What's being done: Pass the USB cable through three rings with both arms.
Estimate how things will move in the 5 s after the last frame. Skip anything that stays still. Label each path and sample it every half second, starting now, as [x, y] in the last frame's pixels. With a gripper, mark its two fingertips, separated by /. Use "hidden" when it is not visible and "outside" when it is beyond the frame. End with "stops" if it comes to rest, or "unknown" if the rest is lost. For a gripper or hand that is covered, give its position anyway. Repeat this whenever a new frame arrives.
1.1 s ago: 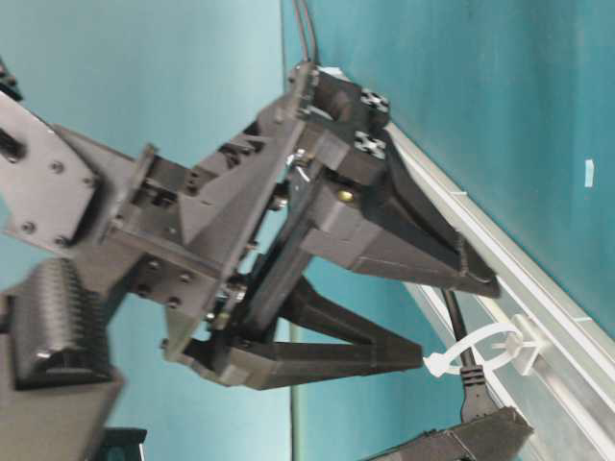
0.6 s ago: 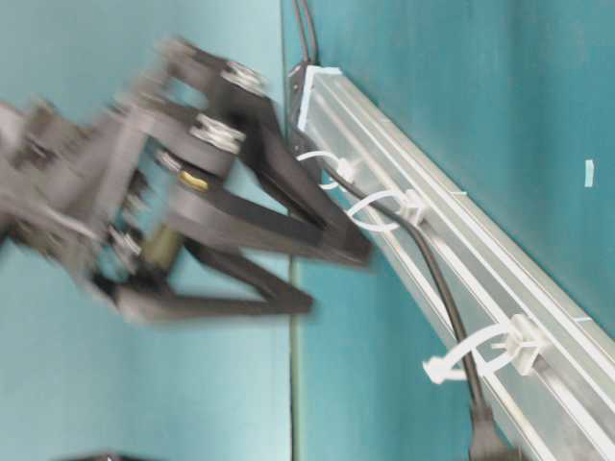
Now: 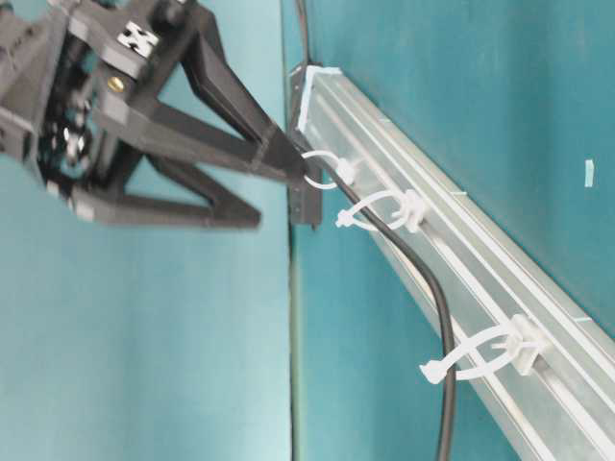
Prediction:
black USB cable: [373, 218] [378, 218] [383, 219] [387, 223] [388, 229] stops
black USB hub: [305, 146] [305, 152] [305, 157] stops
left gripper: [305, 173]/[259, 219] [277, 168]/[237, 206] [250, 164]/[215, 194] [233, 157]/[202, 181] [194, 145]/[168, 163] [100, 129]/[78, 134] [43, 119]/[25, 117] outside outside outside outside

